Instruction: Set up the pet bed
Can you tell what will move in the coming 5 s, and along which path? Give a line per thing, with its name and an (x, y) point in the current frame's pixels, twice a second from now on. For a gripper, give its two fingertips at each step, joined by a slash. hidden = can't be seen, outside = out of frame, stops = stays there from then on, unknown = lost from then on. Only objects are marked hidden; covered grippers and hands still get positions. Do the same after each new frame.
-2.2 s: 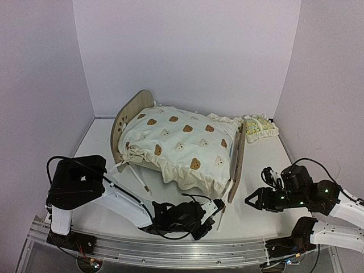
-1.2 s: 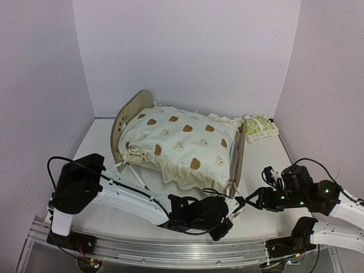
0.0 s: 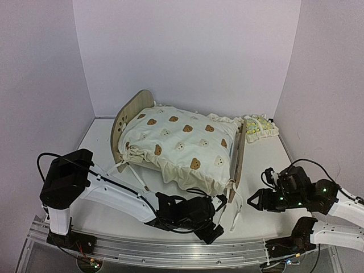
robot's left gripper: (206, 217)/(222, 233) (213, 221)/(222, 229) (217, 222)/(227, 230) (221, 224)/(221, 224) (226, 228)/(226, 228) (236, 212)/(236, 212) (236, 211)/(236, 211) (233, 214)/(233, 214) (236, 214)/(236, 214) stops
robot's right gripper: (248, 202)/(259, 204) (248, 201)/(259, 203) (249, 199)/(261, 201) (250, 199)/(261, 201) (251, 195)/(261, 196) (244, 196)/(252, 196) (239, 196)/(247, 196) (235, 203)/(244, 203) (233, 202)/(241, 203) (234, 203)/(241, 205) (235, 205)/(240, 206)

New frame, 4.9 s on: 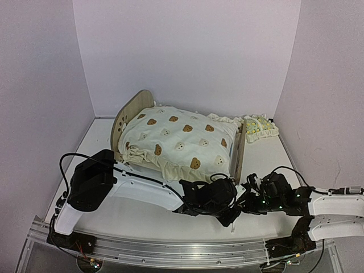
robot's left gripper: (238, 215)/(238, 215) (238, 216)/(238, 216) (238, 216)/(238, 216) (217, 217)/(227, 227) (226, 220)/(234, 228) (231, 221)/(238, 227) (234, 222)/(239, 226) (231, 224)/(236, 228) (229, 223)/(238, 230) (232, 225)/(234, 226) (230, 226)/(230, 226)
robot's right gripper: (235, 205)/(240, 206) (235, 206)/(240, 207) (238, 207)/(238, 207) (237, 206)/(237, 206) (238, 206)/(238, 206) (241, 207)/(241, 207) stops

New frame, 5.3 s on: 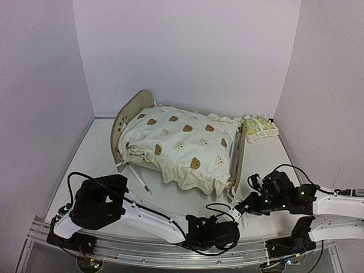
robot's left gripper: (227, 227)/(227, 227) (226, 220)/(226, 220) (228, 215)/(228, 215) (228, 210)/(228, 210) (228, 208)/(228, 208) (229, 201)/(229, 201) (229, 198)/(229, 198) (230, 196)/(230, 196) (230, 195)/(230, 195) (238, 192)/(238, 192) (245, 189)/(245, 189)
robot's right gripper: (239, 206)/(241, 206) (238, 197)/(244, 199) (245, 190)/(252, 191) (257, 182)/(262, 184) (246, 190)/(252, 191) (243, 195)/(248, 195) (242, 196)/(246, 197) (240, 195)/(244, 196) (238, 195)/(242, 196) (233, 201)/(237, 202) (241, 197)/(246, 196)

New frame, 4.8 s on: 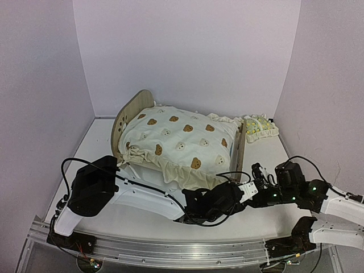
robot's left gripper: (243, 190)/(243, 190) (244, 190)/(244, 190) (239, 196)/(239, 196) (239, 199)/(239, 199) (237, 201)/(237, 201) (236, 201)/(236, 201) (237, 200)/(237, 200) (238, 199)/(238, 199) (238, 199)/(238, 199) (237, 198)/(237, 198) (228, 198)/(233, 209)
robot's right gripper: (239, 198)/(243, 198) (243, 196)/(248, 195) (241, 195)/(246, 193) (245, 186)/(250, 184) (244, 186)/(249, 186) (240, 185)/(244, 187) (240, 191)/(243, 194) (239, 194)/(242, 197) (239, 194)/(241, 196) stops

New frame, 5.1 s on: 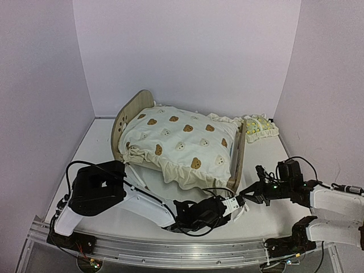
cream cushion tie ribbons: (239, 204) (237, 203) (236, 203) (235, 203) (235, 200) (236, 199) (234, 195) (232, 190) (233, 188) (231, 190) (230, 191)
robot's left gripper: (225, 201)/(230, 212) (228, 213)/(234, 226) (235, 214)/(239, 223) (238, 217)/(238, 217) (229, 216)/(229, 216) (222, 213)/(222, 213) (215, 203)/(215, 203) (198, 195)/(198, 195) (195, 197)/(195, 197) (190, 198)/(198, 206) (183, 190)/(198, 204)
robot's right gripper: (241, 194)/(241, 194) (241, 193)/(241, 193) (242, 192)/(242, 192) (242, 191)/(242, 191) (245, 190)/(245, 190) (256, 183)/(256, 183) (259, 179)/(259, 179) (264, 169)/(264, 169) (273, 158)/(273, 158) (270, 160)/(276, 163) (257, 142)/(275, 153)

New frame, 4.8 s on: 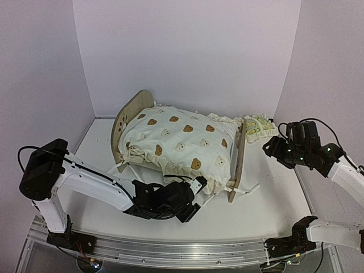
lemon-print ruffled pillow: (260, 128) (260, 128) (259, 128) (258, 127) (256, 124) (250, 101) (229, 96) (212, 105) (206, 109) (179, 102) (149, 109)
robot's left gripper: (188, 197)/(199, 208) (164, 188)/(184, 206) (146, 178)/(167, 196) (141, 182)/(160, 200) (143, 184)/(163, 202) (147, 166)/(169, 182) (166, 119)/(183, 126) (195, 122)/(205, 124) (204, 116)/(204, 116) (175, 100)/(175, 100) (132, 117)/(133, 117)
robot's right gripper: (264, 147)/(277, 155) (254, 130)/(270, 144) (249, 129)/(258, 144) (248, 121)/(253, 135) (251, 128)/(251, 129) (257, 93)/(257, 93) (230, 102)/(231, 102) (222, 110)/(222, 110) (219, 117)/(219, 118) (223, 128)/(225, 135) (231, 140)/(233, 146)

